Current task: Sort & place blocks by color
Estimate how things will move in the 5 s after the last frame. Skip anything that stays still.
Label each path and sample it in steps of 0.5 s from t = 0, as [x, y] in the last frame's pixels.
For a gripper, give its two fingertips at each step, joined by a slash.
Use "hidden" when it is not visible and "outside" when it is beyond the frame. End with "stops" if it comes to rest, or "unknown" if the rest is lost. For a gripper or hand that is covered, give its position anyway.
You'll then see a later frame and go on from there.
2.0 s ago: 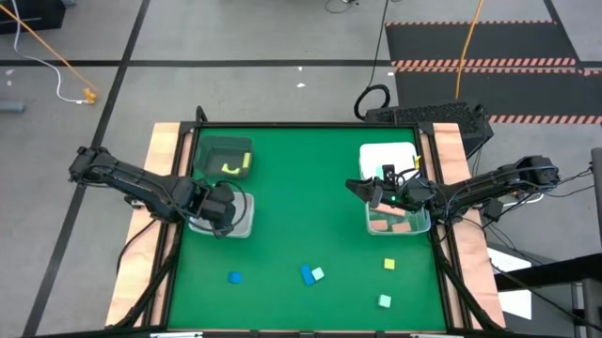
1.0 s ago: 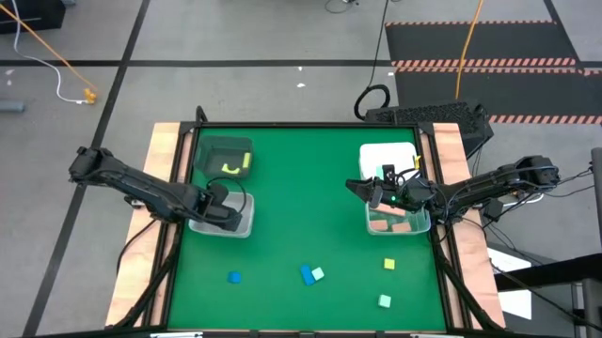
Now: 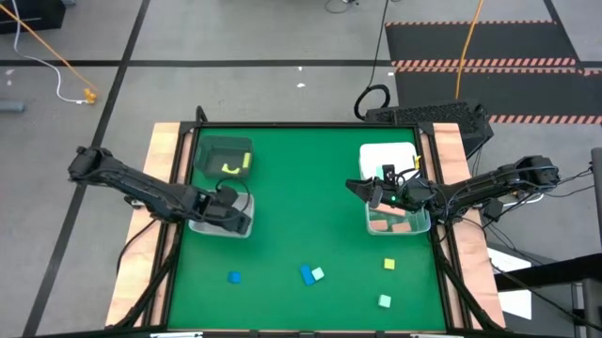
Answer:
robot's left gripper: [232, 215]/[246, 221] [251, 232]/[253, 249] [233, 258]/[237, 275] [226, 273]/[242, 278] [233, 274]/[243, 287] [231, 269]/[228, 289] [235, 264]/[230, 284] [240, 268]/[234, 287] [244, 263]/[241, 283] [246, 264]/[245, 283] [246, 271]/[246, 280]

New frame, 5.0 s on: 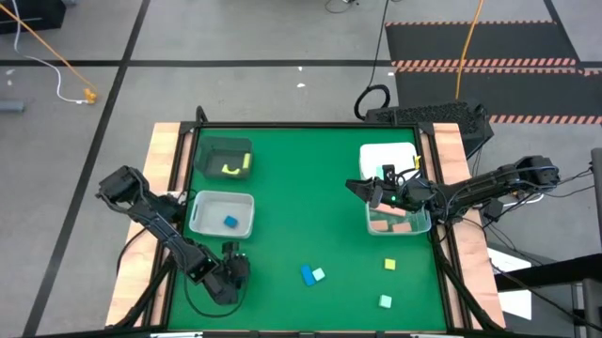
blue cube: hidden hidden hidden [252, 268] [246, 233] [229, 209] [232, 213] [244, 223] hidden hidden [244, 223]
robot's left gripper: [246, 271]/[246, 280] [239, 268]/[238, 287] [236, 272]/[236, 284] [245, 266]/[245, 275] [252, 227]/[253, 236] [224, 205]/[229, 211] [228, 212]/[234, 217] [231, 210]/[241, 219] [258, 209]/[264, 220] [278, 226]/[280, 241] [301, 252]/[303, 269]

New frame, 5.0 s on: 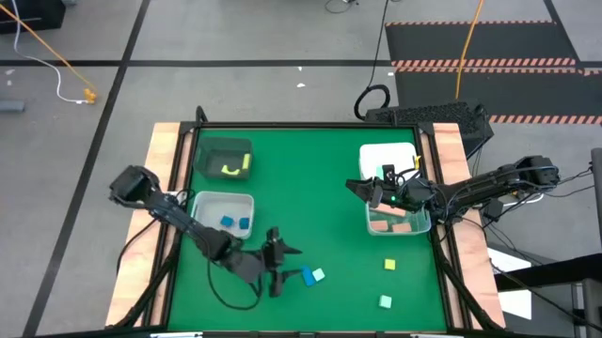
long blue block: [308, 275] [308, 275] [308, 275] [308, 275] [308, 275] [309, 275] [311, 274] [312, 271] [309, 263] [280, 245] [251, 228]
robot's left gripper: [301, 252]/[303, 269] [309, 271]/[309, 287] [309, 268]/[306, 284] [307, 264]/[301, 278] [307, 266]/[300, 280] [311, 265]/[303, 278] [309, 268]/[303, 278] [308, 268]/[306, 276] [307, 256]/[305, 265] [298, 237]/[296, 247] [246, 211]/[246, 219]

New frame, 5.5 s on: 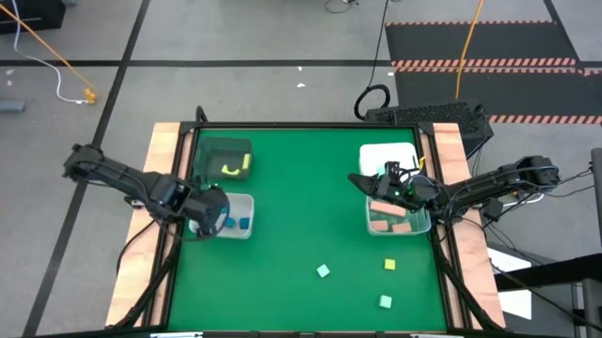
mint green cube: [323, 270] [323, 270] [323, 270] [323, 270] [323, 270] [323, 270] [323, 270] [323, 270] [323, 269] [324, 255] [330, 214]
robot's left gripper: [217, 205]/[219, 212] [225, 213]/[228, 220] [227, 212]/[231, 222] [248, 213]/[251, 222] [262, 213]/[263, 221] [266, 213]/[267, 220] [272, 209]/[271, 214] [269, 217]/[269, 222] [275, 224]/[276, 230] [278, 227]/[280, 231] [281, 214]/[283, 219]
robot's right gripper: [351, 174]/[348, 176] [349, 178]/[349, 174] [349, 178]/[349, 174] [354, 171]/[351, 170] [356, 176]/[351, 167] [333, 217]/[333, 204] [330, 259]/[326, 245] [321, 280]/[315, 266] [320, 282]/[315, 269] [319, 264]/[317, 257] [333, 203]/[335, 197]

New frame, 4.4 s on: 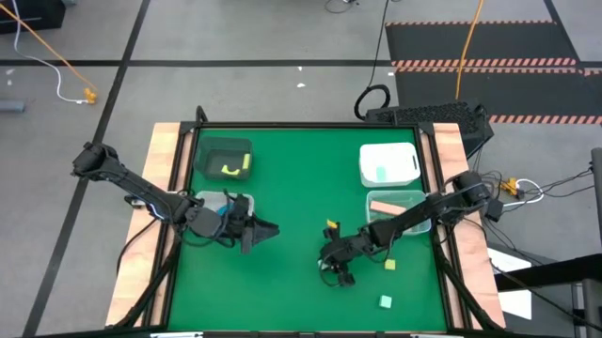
mint green cube: [323, 265] [330, 214] hidden hidden hidden hidden hidden [395, 173] stops
robot's left gripper: [278, 227]/[280, 232] [281, 216]/[282, 221] [284, 194]/[286, 199] [284, 185]/[287, 189] [284, 185]/[287, 189] [284, 185]/[287, 189] [284, 185]/[287, 190] [284, 186]/[287, 189] [284, 190]/[287, 194] stops
robot's right gripper: [320, 270]/[318, 263] [324, 218]/[325, 211] [373, 159]/[379, 156] [384, 158]/[391, 157] [382, 168]/[389, 168] [372, 164]/[382, 161] [364, 178]/[364, 172] [371, 227]/[365, 221] [413, 302]/[411, 299] [402, 297]/[397, 293] [411, 291]/[398, 283]

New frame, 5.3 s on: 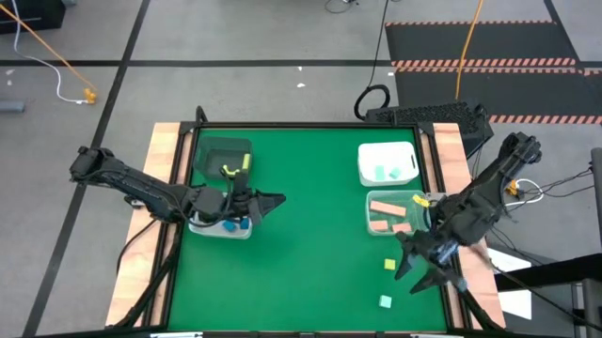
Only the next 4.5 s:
mint green cube: [385, 301] [385, 301] [385, 301] [385, 301] [384, 301] [380, 291] [373, 266] [366, 242] [370, 208] [384, 179]
robot's left gripper: [284, 196]/[286, 198] [283, 201]/[284, 203] [282, 200]/[283, 201] [282, 202]/[284, 203] [281, 208]/[282, 210] [281, 207]/[282, 208] [280, 207]/[282, 209] [280, 206]/[282, 209] [280, 206]/[282, 209] [281, 199]/[283, 206]
robot's right gripper: [416, 293]/[401, 280] [404, 291]/[393, 277] [401, 302]/[388, 288] [397, 307]/[384, 297] [391, 311]/[378, 305] [388, 310]/[377, 305] [385, 309]/[376, 302] [369, 279]/[363, 269] [372, 209]/[376, 197] [391, 169]/[400, 160]

